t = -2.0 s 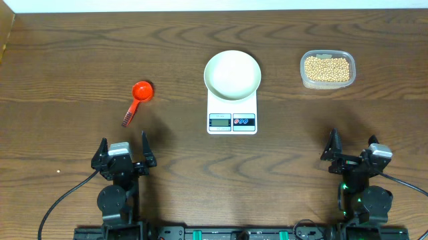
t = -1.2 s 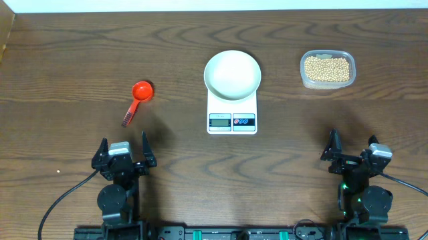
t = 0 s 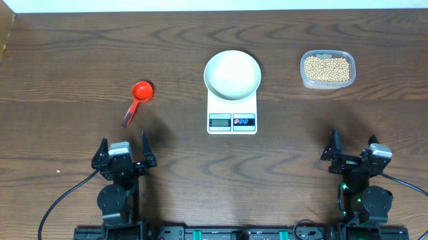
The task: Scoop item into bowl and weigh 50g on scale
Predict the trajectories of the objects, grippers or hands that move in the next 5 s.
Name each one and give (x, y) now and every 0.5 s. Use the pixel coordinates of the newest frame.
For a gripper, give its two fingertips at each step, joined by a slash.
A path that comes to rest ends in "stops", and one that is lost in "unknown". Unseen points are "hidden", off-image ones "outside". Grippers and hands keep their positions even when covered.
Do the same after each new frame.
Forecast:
robot's left gripper: (108, 140)/(143, 134) (108, 140)/(143, 134) (108, 140)/(143, 134) (108, 140)/(143, 134) (116, 137)/(151, 135) (120, 116)/(155, 117) (125, 96)/(157, 97) (113, 97)/(143, 94) (110, 106)/(138, 103) (116, 115)/(140, 113) (114, 91)/(134, 90)

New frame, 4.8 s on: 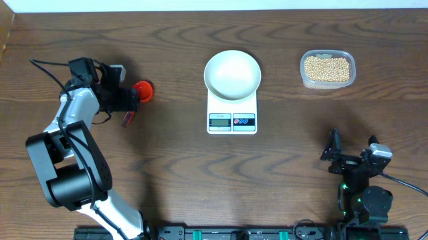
red measuring scoop: (138, 101) (138, 101) (138, 101) (138, 100) (135, 86) (139, 80) (171, 98) (184, 101) (198, 103) (213, 109) (216, 113)
robot's left gripper: (114, 100)/(138, 99) (123, 85)/(141, 84) (131, 87)/(144, 86) (136, 92)/(137, 92) (127, 80)/(128, 80) (135, 86)/(135, 84) (175, 104)/(175, 102) (179, 106)/(179, 105) (192, 109)/(192, 107) (203, 119)/(203, 118) (206, 120)/(206, 119)
robot's right gripper: (334, 130)/(370, 137) (334, 130)/(370, 137) (334, 130)/(370, 137) (334, 130)/(370, 137) (334, 130)/(370, 137) (334, 130)/(370, 137) (316, 132)/(348, 129) (300, 130)/(325, 118) (272, 104)/(287, 98) (256, 108)/(267, 106) (232, 119)/(243, 119)

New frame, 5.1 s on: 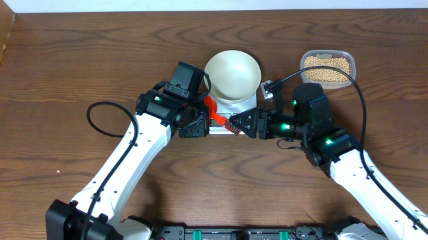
red measuring scoop: (217, 113) (217, 112) (219, 112) (221, 113) (221, 113) (221, 113) (226, 108) (258, 90) (316, 99) (334, 103) (336, 103)
robot's left gripper: (206, 120)/(206, 119) (208, 119)/(208, 118) (210, 120)/(210, 119) (212, 121)/(212, 120) (212, 121)/(212, 120) (212, 121)/(212, 120) (213, 131)/(211, 111) (204, 131)/(213, 108) (200, 131)/(212, 127) (210, 127)/(229, 125) (227, 133)/(228, 133)
robot's right gripper: (231, 119)/(241, 120) (222, 124)/(230, 124) (222, 122)/(229, 123) (222, 121)/(228, 121) (223, 117)/(226, 117) (224, 117)/(225, 117) (227, 115)/(227, 115) (261, 94)/(261, 94) (321, 107)/(321, 107) (337, 108)/(337, 108) (341, 107)/(341, 107)

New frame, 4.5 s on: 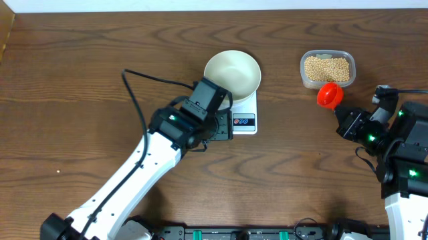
robot's left gripper: (210, 127)/(229, 125) (227, 133)/(228, 133) (233, 126)/(234, 126) (235, 125)/(236, 125) (233, 120)/(234, 120) stops

